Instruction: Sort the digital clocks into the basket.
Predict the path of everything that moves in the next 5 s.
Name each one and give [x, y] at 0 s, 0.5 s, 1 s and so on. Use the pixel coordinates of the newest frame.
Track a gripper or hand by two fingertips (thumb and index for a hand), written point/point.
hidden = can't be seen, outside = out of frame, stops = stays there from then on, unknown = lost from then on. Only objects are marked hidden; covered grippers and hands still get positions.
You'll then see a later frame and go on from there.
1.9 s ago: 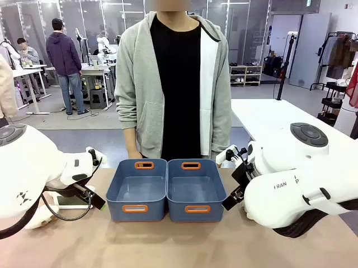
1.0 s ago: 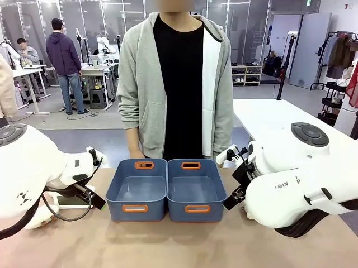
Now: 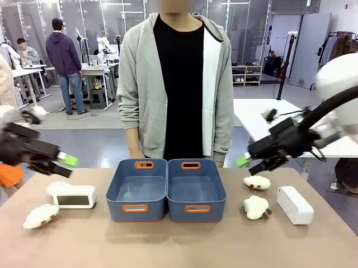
white plush sheep: [60, 189] [60, 189] [60, 189] [66, 187] [72, 185] [94, 176] [133, 164] [141, 180] [144, 187] stops
hand on the left: [146, 165]/[142, 170] [144, 165]/[140, 170] [142, 165]/[138, 170] [121, 172]/[114, 175] [101, 178]/[89, 181] [106, 172]/[92, 178] [144, 152]/[130, 165] [158, 150]/[149, 160] [179, 138]/[179, 144] [175, 147]/[172, 153] [158, 154]/[154, 157]
hand on the right: [216, 168]/[218, 173] [215, 167]/[217, 172] [214, 167]/[216, 171] [214, 165]/[216, 169] [214, 162]/[216, 167] [216, 162]/[219, 167] [222, 164]/[223, 168] [219, 159]/[220, 164] [218, 158]/[219, 163] [223, 161]/[224, 167] [231, 166]/[233, 172]
robot's left gripper: [77, 166]/[73, 175] outside outside outside stops
robot's right gripper: [249, 174]/[237, 164] [326, 173]/[330, 149] outside outside outside outside outside outside [330, 185]/[306, 187] [322, 196]/[298, 199] [311, 189]/[288, 190]

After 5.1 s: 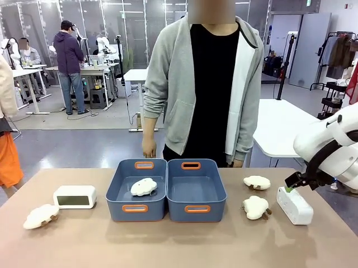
white digital clock: [295, 205] [295, 205] [295, 205] [294, 203] [290, 185] [285, 164] [277, 162] [252, 162] [212, 172] [204, 161] [206, 178]
white plush sheep: [257, 183] [257, 183] [257, 183] [257, 179] [242, 164] [193, 161] [142, 188] [142, 193] stops
hand on the left: [154, 156]/[150, 158] [152, 159]/[148, 162] [150, 161]/[146, 166] [143, 158]/[139, 163] [141, 157]/[137, 162] [139, 157]/[136, 161] [137, 156]/[134, 159] [143, 157]/[139, 162] [162, 161]/[156, 166] [149, 162]/[144, 167] [141, 164]/[138, 168]
hand on the right: [233, 167]/[235, 173] [234, 159]/[237, 165] [236, 150]/[240, 157] [241, 169]/[252, 173] [234, 162]/[243, 172] [187, 157]/[191, 169] [142, 172]/[140, 186] [171, 130]/[166, 142] [233, 155]/[236, 160] outside outside
robot's right gripper: [310, 190]/[287, 190] [308, 204]/[285, 205] [297, 208]/[290, 209] [293, 207]/[292, 207] [292, 188]/[280, 188] [289, 164]/[279, 164] [285, 162]/[277, 161] [264, 161]/[259, 159] [216, 173]/[209, 174] [208, 164]/[197, 163] [209, 179]/[199, 179]

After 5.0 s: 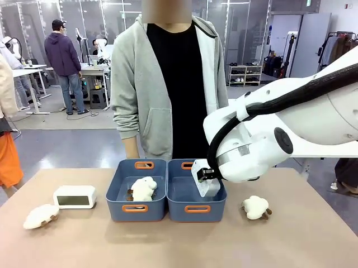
white digital clock: [206, 178] [208, 190] stops
white plush sheep: [41, 217] [41, 217] [41, 217] [41, 217] [41, 217] [41, 217] [41, 217] [41, 218] [40, 219] [68, 194] [131, 174]
hand on the left: [141, 164]/[138, 168] [143, 163]/[139, 167] [155, 160]/[150, 166] [158, 156]/[154, 160] [154, 159]/[150, 164] [116, 161]/[109, 166] [63, 179]/[57, 188] [60, 195]/[43, 213] [57, 212]/[30, 239] [70, 186]/[65, 201] [139, 164]/[133, 176]
hand on the right: outside outside outside outside outside [210, 167]/[212, 172] [199, 166]/[201, 171] [198, 162]/[200, 168] [196, 159]/[198, 164] [205, 160]/[207, 165] [220, 164]/[222, 169]
robot's right gripper: [209, 179]/[199, 179] [215, 181]/[196, 182] [214, 180]/[196, 181] [214, 180]/[196, 181] [214, 180]/[196, 180] [241, 177]/[226, 167] [298, 163]/[302, 137] [328, 176]/[337, 150] [322, 173]/[331, 147] stops

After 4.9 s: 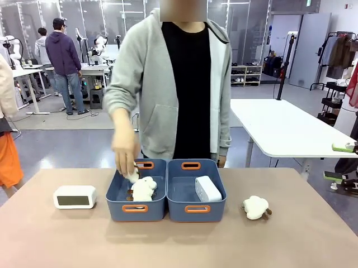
white digital clock: [75, 197] [75, 197] [75, 197] [75, 197] [75, 197] [75, 197] [75, 197] [74, 196] [65, 187] [40, 162] hidden
white plush sheep: [142, 194] [144, 200] stops
white plush sheep: [130, 171] [138, 186] [131, 182] [129, 180] stops
white plush sheep: [256, 208] [256, 208] [256, 208] [256, 208] [256, 208] [256, 208] [256, 208] [250, 202] [216, 178] [137, 172] [125, 192]
hand on the left: [136, 162]/[131, 175] [149, 172]/[142, 180] [148, 162]/[142, 168] [143, 159]/[138, 164] [136, 162]/[131, 167] [134, 163]/[130, 168] [142, 159]/[138, 164] [135, 156]/[131, 159] stops
hand on the right: [218, 164]/[219, 169] [231, 164]/[232, 168] [221, 163]/[222, 167] [217, 162]/[217, 166] [216, 160]/[217, 166] [220, 163]/[225, 168] [240, 178]/[256, 182] [239, 195]/[253, 207] [210, 168]/[223, 185] [139, 160]/[138, 176] [134, 180]/[141, 188]
robot's left gripper: outside outside [16, 187]/[21, 164] [14, 186]/[20, 164] [35, 190]/[44, 168] [65, 190]/[75, 172] [68, 204]/[79, 188] [76, 205]/[78, 202] [71, 197]/[75, 189] [33, 171]/[37, 165] outside

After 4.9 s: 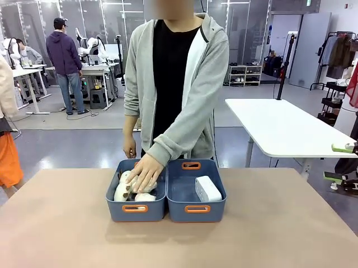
white digital clock: hidden hidden [70, 147] [121, 155] [184, 165] [187, 174] [188, 183] [189, 193] stops
hand on the left: [135, 156]/[131, 159] [135, 159]/[131, 164] [136, 163]/[131, 168] [139, 162]/[135, 167] [143, 159]/[139, 165] [152, 161]/[147, 166] [152, 161]/[147, 166] [153, 161]/[148, 166] [139, 164]/[135, 169] stops
hand on the right: [126, 182]/[134, 191] [164, 171]/[169, 178] [201, 160]/[203, 165] [211, 156]/[212, 161] [214, 154]/[213, 159] [216, 167]/[219, 172] [217, 167]/[219, 172] [218, 167]/[220, 172] [211, 167]/[213, 172] stops
robot's left gripper: outside outside [53, 162]/[56, 152] [132, 156]/[140, 146] [178, 173]/[187, 164] [184, 180]/[191, 172] [183, 181]/[194, 166] [183, 178]/[195, 163] [182, 180]/[195, 165] [178, 177]/[187, 161] [170, 169]/[175, 158]

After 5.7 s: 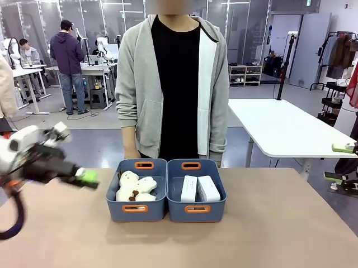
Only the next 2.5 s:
robot's left gripper: [98, 178]/[102, 184] [27, 184]/[30, 199] outside outside stops

